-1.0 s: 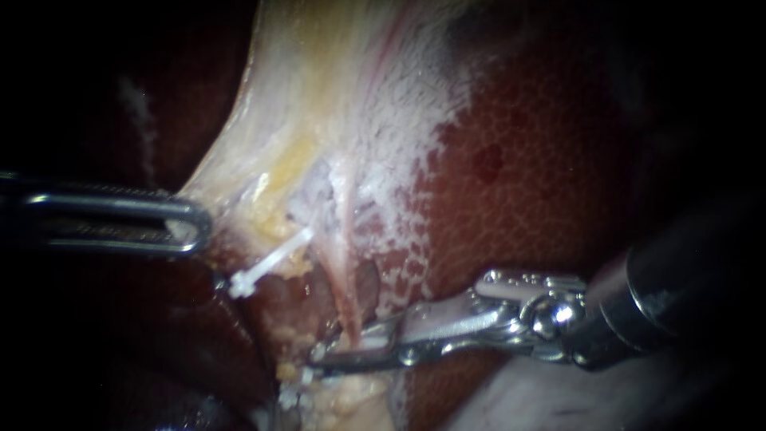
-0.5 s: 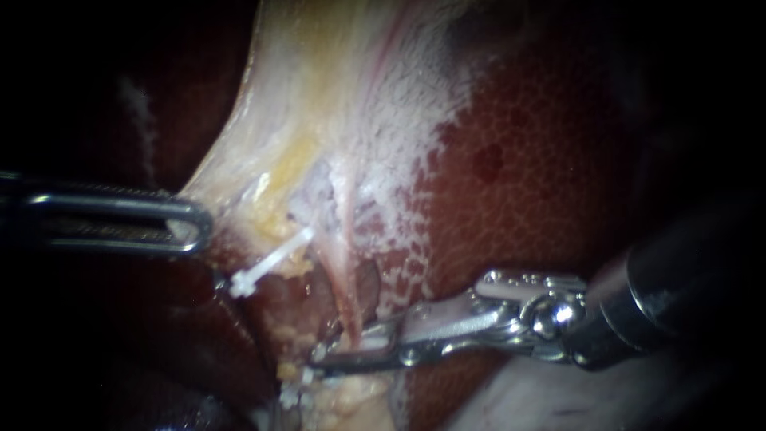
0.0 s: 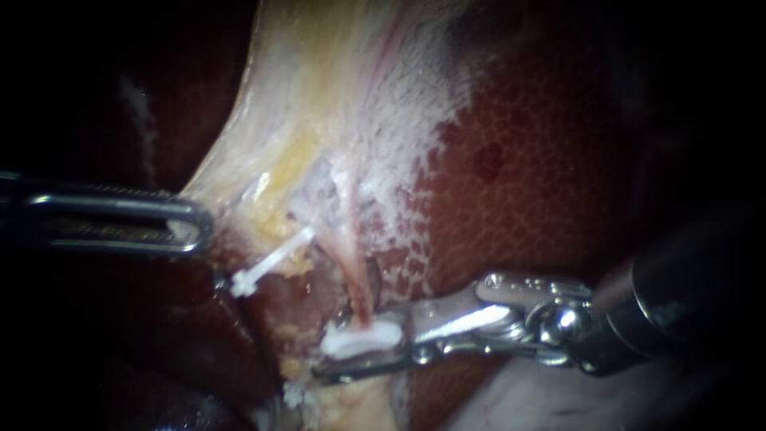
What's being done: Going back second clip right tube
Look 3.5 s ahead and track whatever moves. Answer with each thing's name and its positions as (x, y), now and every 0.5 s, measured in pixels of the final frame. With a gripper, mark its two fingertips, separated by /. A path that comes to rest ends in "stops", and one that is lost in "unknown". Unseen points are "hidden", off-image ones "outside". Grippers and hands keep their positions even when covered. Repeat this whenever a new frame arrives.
white surgical clip: (272, 262) (270, 262) (270, 262) (270, 262) (273, 253) (294, 250) (333, 260) (340, 259)
pale yellow gallbladder: (318, 129) (317, 129) (317, 129) (317, 129) (319, 125) (326, 125) (341, 127) (345, 127)
left gripper: (208, 217)/(208, 231) (207, 217)/(207, 231) (207, 218)/(207, 232) (207, 218)/(207, 232) (210, 210)/(210, 223) (233, 216)/(232, 230) (275, 235)/(274, 248) (283, 236)/(281, 250)
right gripper: (327, 327)/(317, 376) (332, 293)/(323, 370) (376, 290)/(367, 365) (430, 245)/(427, 332) (446, 241)/(444, 331) (454, 240)/(453, 330) (461, 237)/(461, 327) (461, 237)/(461, 327)

